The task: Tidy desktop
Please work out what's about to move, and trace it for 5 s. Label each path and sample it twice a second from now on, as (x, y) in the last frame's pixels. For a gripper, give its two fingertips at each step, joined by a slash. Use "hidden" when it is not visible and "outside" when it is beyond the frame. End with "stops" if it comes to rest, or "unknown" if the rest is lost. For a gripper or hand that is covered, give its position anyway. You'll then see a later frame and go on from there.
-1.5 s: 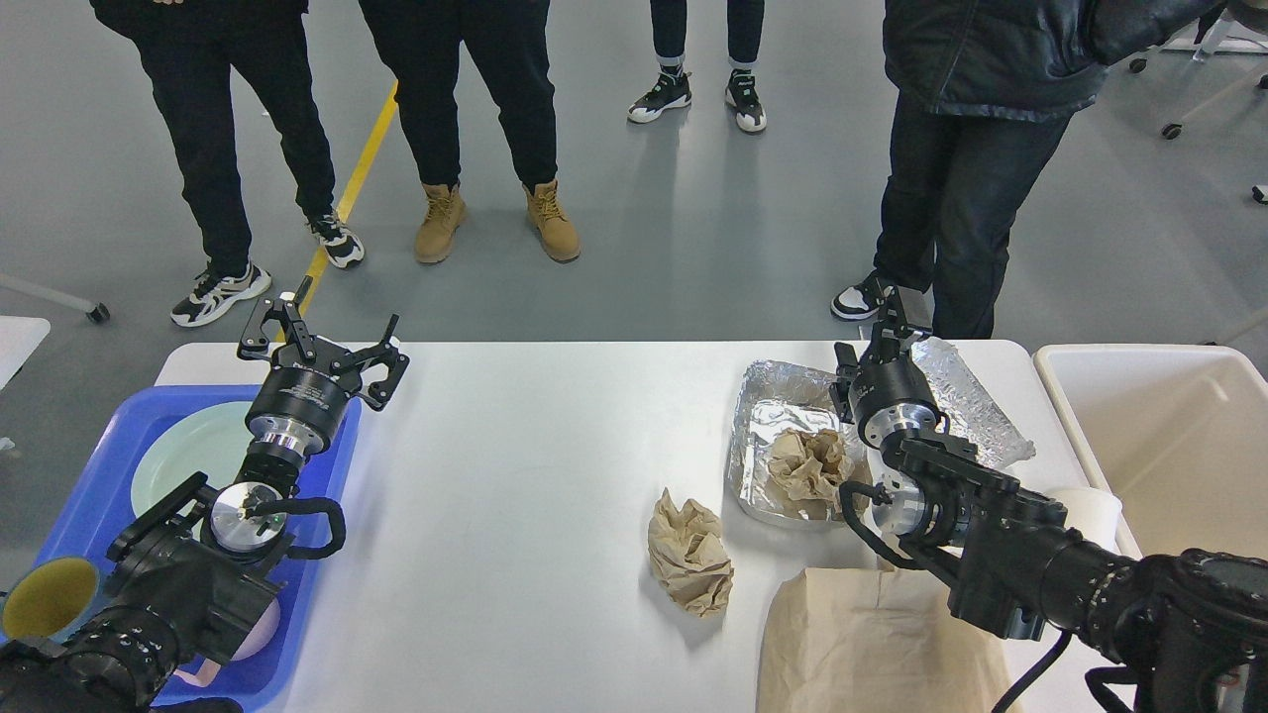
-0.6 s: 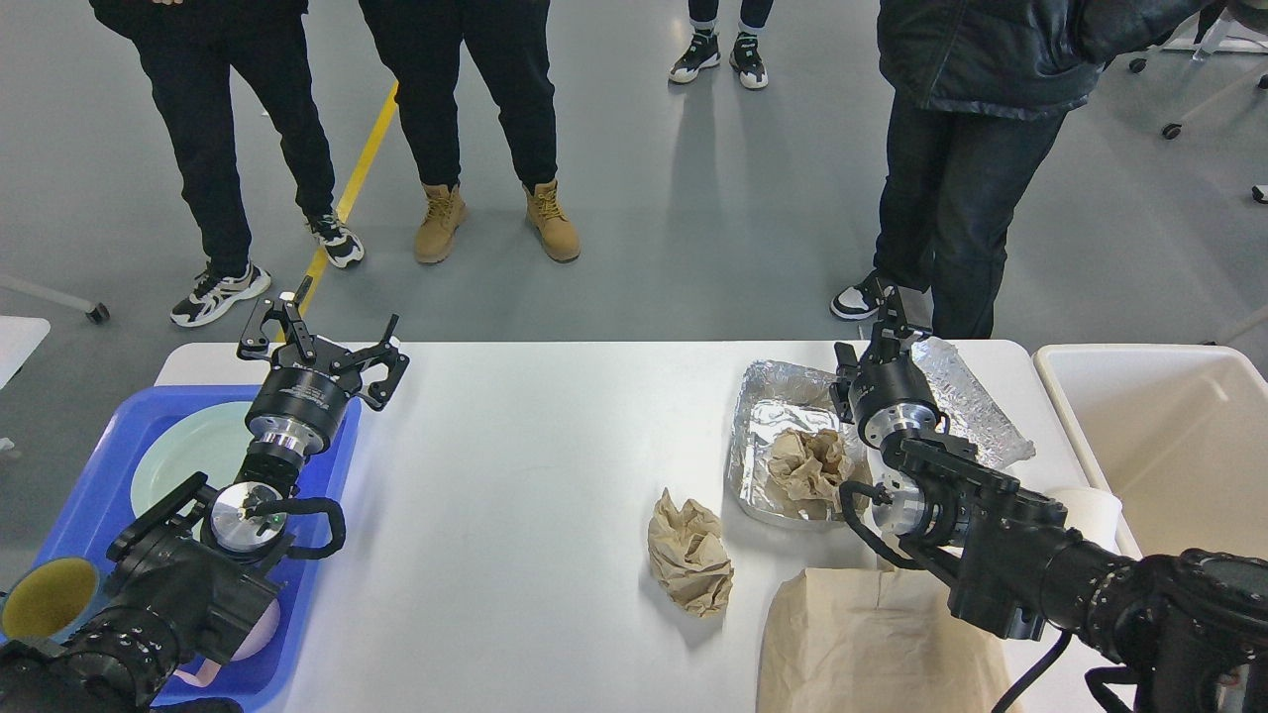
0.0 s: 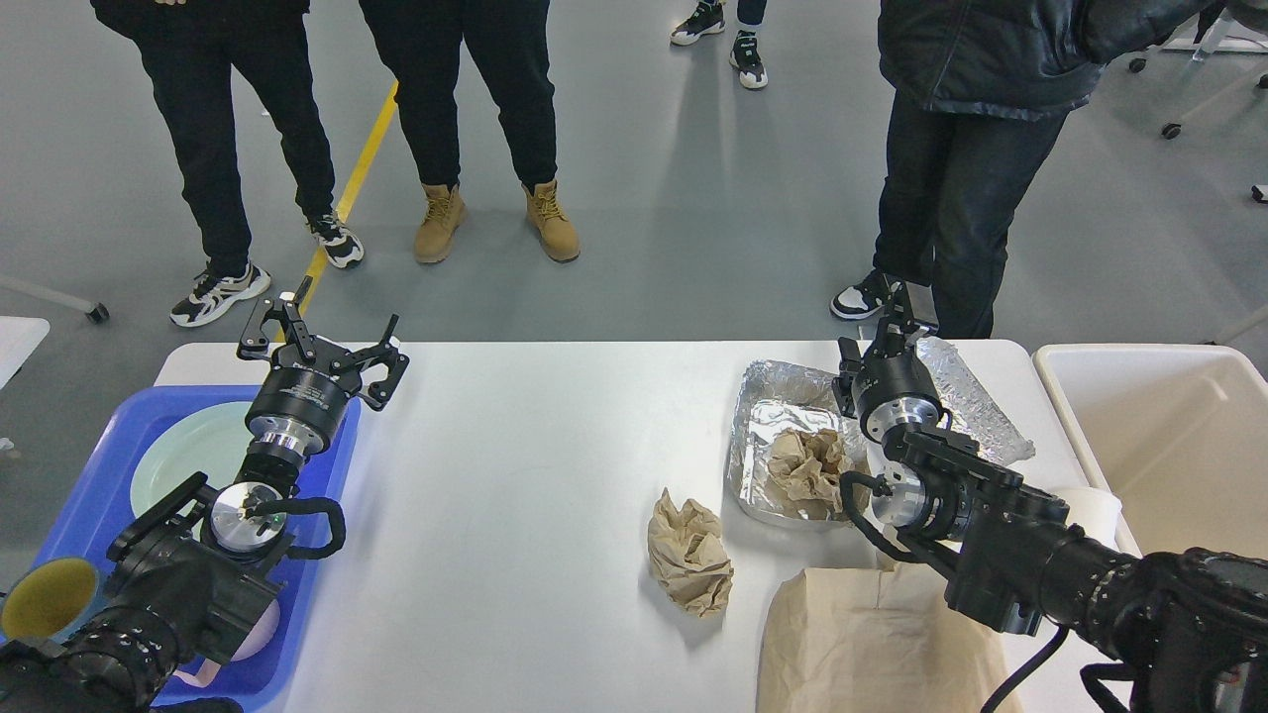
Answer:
robot's right gripper: (882, 274)/(844, 333) (903, 258)/(858, 315) (964, 246)/(908, 299) (969, 251)/(914, 303) (991, 274)/(936, 326) (1005, 243)/(948, 296) (932, 53)/(896, 135) (801, 229)/(855, 271) (814, 299)/(898, 321) (845, 311)/(936, 326) (950, 458)/(1035, 468)

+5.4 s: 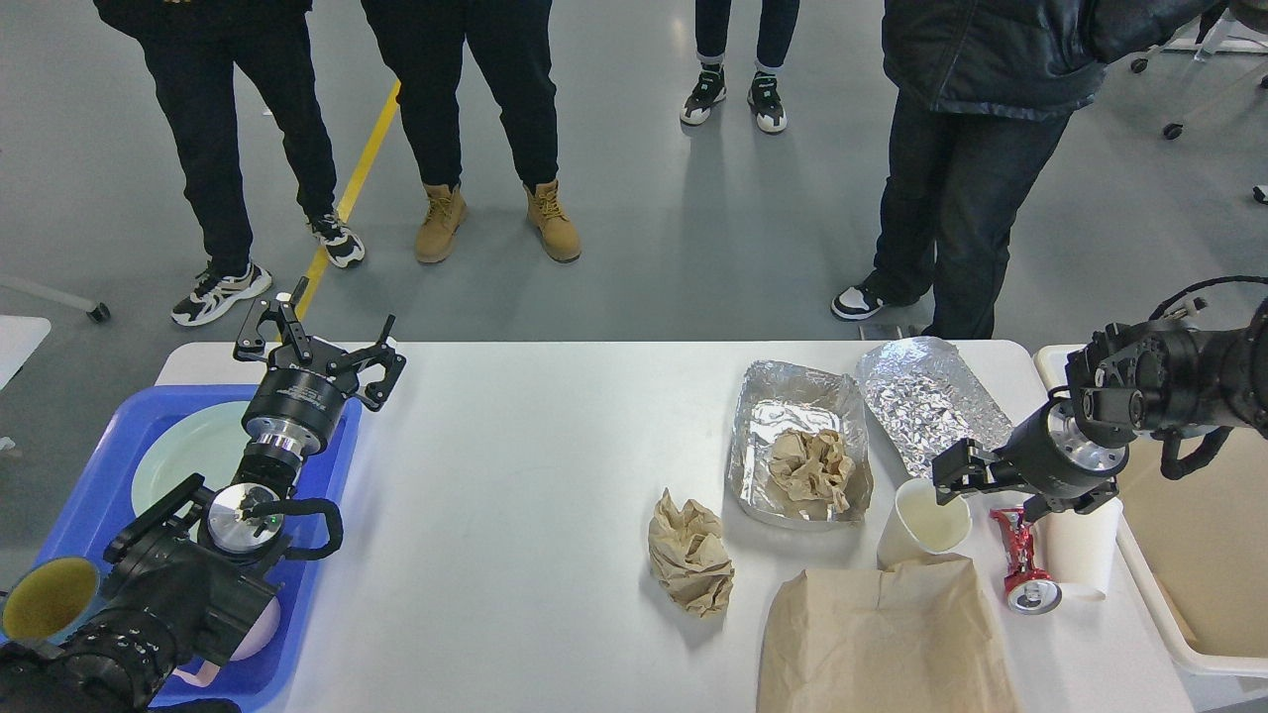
white paper cup: (921, 523) (930, 521) (941, 502) (986, 340) (1089, 200) (1202, 282) (1224, 446) (1156, 575) stops
robot's right gripper: (944, 501)/(1025, 515) (970, 538)/(970, 538) (970, 527)/(970, 527) (1010, 398)/(1010, 398) (1071, 197)/(1071, 197) outside outside (1231, 423)/outside (1016, 340)/(1091, 382) (861, 292)/(955, 333) (898, 514)/(981, 558)

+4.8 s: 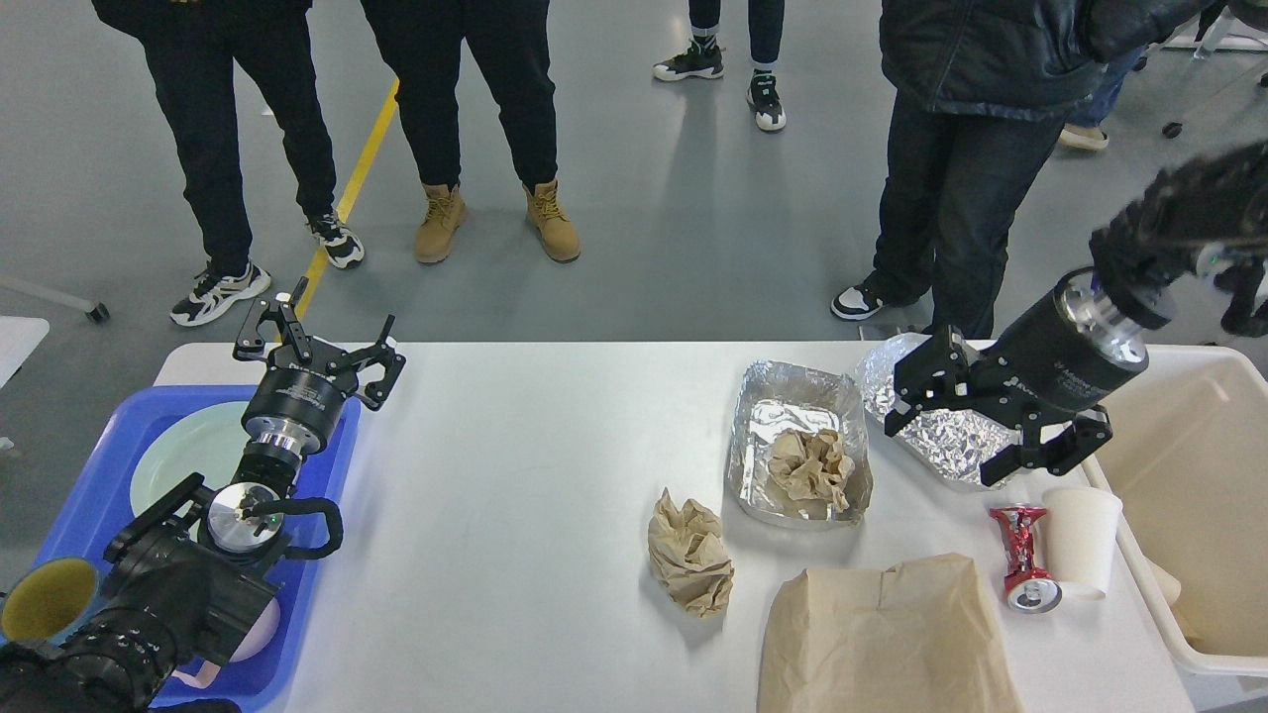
flat brown paper bag: (886, 646) (886, 646) (886, 646) (894, 648) (921, 645) (948, 644) (997, 577) (1025, 298) (1110, 209) (1242, 337) (1208, 466)
robot's right gripper: (884, 420)/(973, 462) (905, 495)/(961, 560) (886, 523)/(937, 594) (877, 553)/(926, 619) (916, 592)/(916, 592) (935, 575)/(935, 575) (1005, 546)/(1005, 546) (1069, 222)/(1069, 222) (1176, 122)/(1176, 122) outside outside

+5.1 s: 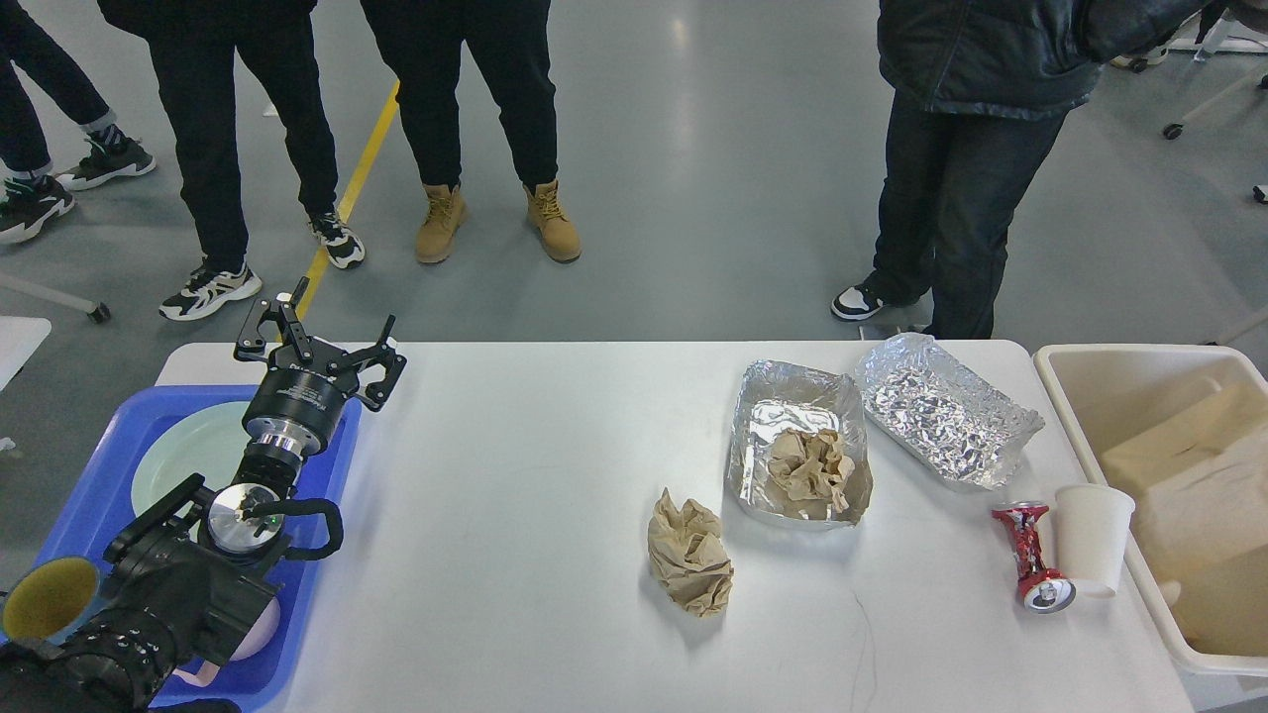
flat brown paper bag: (1203, 487) (1159, 554) (1149, 560) stops
open foil tray: (798, 444) (798, 444) (798, 444) (798, 444) (798, 444) (798, 444) (798, 444) (800, 444) (771, 436) (780, 342) (850, 153)
crumpled brown napkin: (814, 471) (814, 471) (814, 471) (814, 471) (814, 471) (814, 471) (814, 471) (814, 471) (783, 455) (788, 367) (861, 175)
robot's right gripper: outside (1132, 314)/(1203, 363) (915, 260)/(999, 283) (866, 201)/(965, 233) (869, 387)/(947, 410) (857, 504)/(927, 519) (847, 511)/(898, 520) (851, 516)/(863, 518) (842, 488)/(842, 488) (846, 409)/(846, 409) (924, 217)/(924, 217)

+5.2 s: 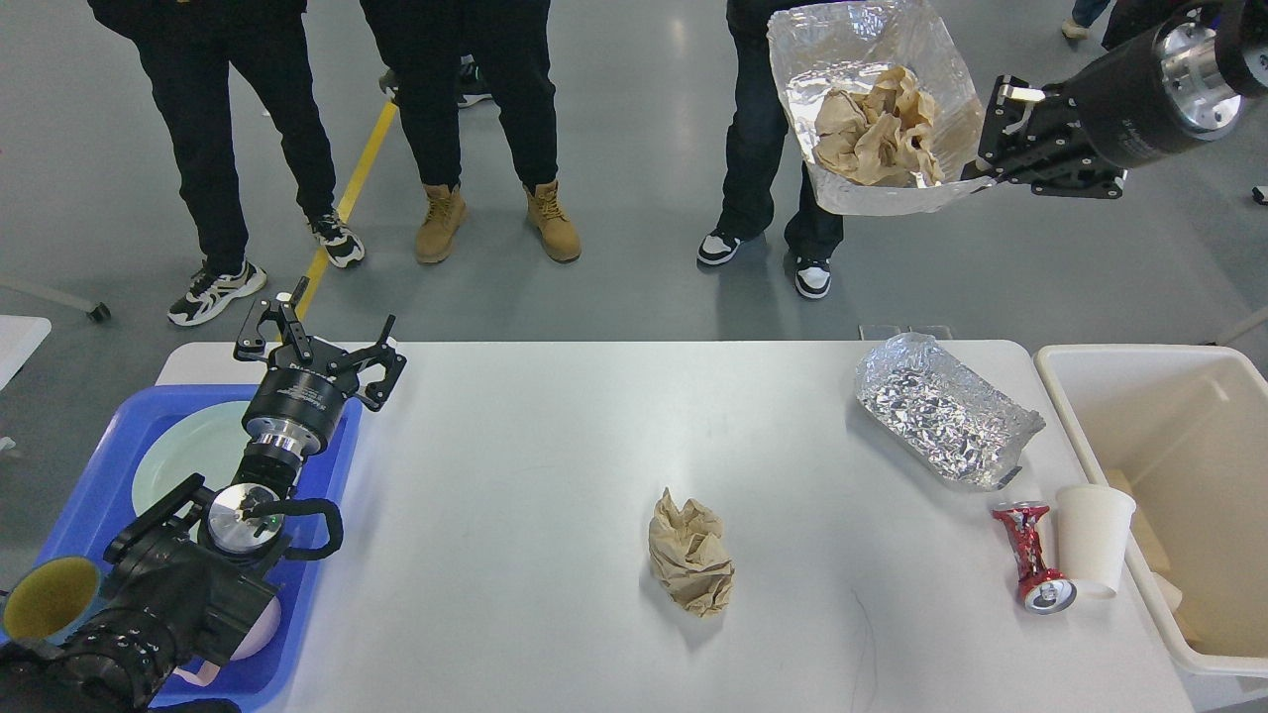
open foil tray: (878, 105) (1078, 270) (1172, 444) (1157, 548) (1157, 555) (1157, 555) (1157, 555) (1157, 555) hidden hidden hidden
crumpled brown napkin: (884, 129) (1071, 297) (1169, 461) (1170, 562) (1174, 581) (1175, 584) (1175, 584) (1175, 584) hidden hidden hidden
robot's right gripper: (960, 181)/(960, 181) (1178, 356)/(1178, 356) (1262, 479)/outside (1258, 464)/outside (948, 269)/(1025, 297) (798, 272)/(894, 293) (752, 361)/(843, 375) (703, 520)/(782, 526) (659, 532)/(737, 539) (683, 567)/(758, 574) (706, 582)/(706, 582)

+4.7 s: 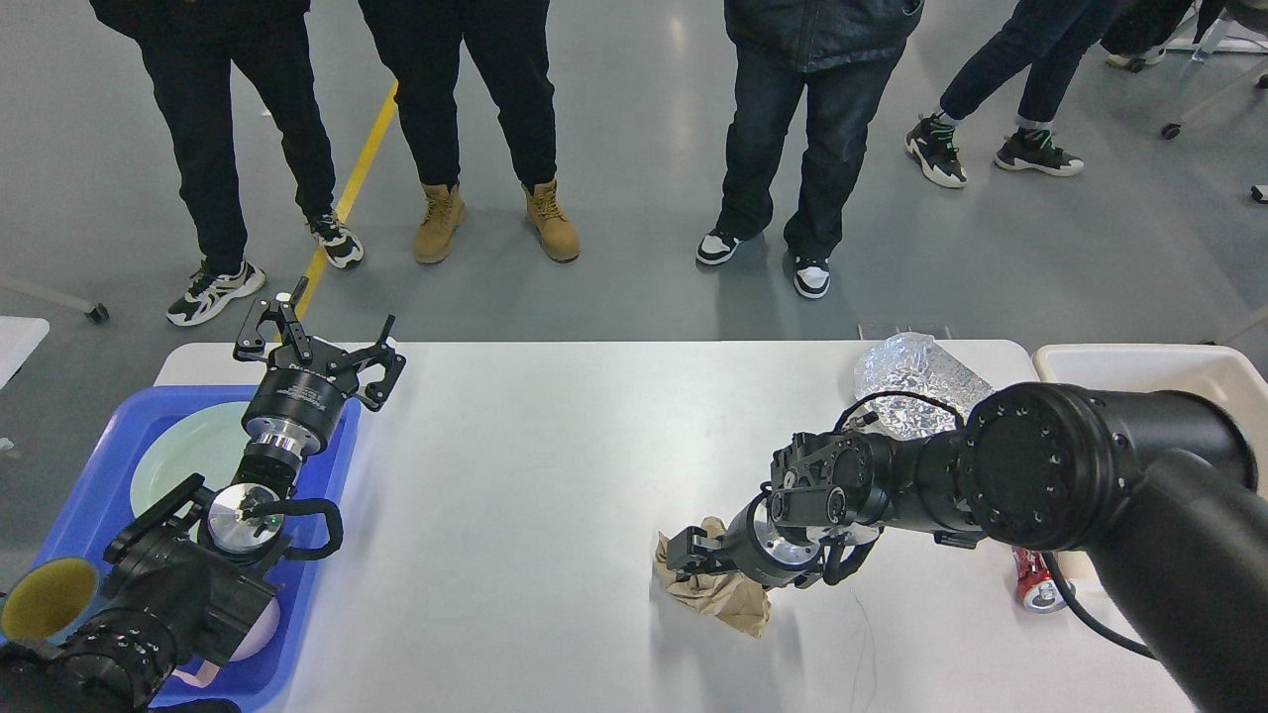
crumpled brown paper ball: (711, 578) (693, 550) (783, 295) (985, 193) (1219, 321) (1254, 444) (1188, 573) (1180, 597) stops
robot's right gripper: (706, 584)/(724, 586) (697, 564)/(697, 564) (782, 325)/(782, 325) (936, 164)/(936, 164) (1220, 292)/(1220, 292) outside (1266, 426)/outside (1032, 254)/(1119, 278) (908, 217)/(1017, 234) (956, 318)/(1051, 343) (1044, 478)/(1136, 493)

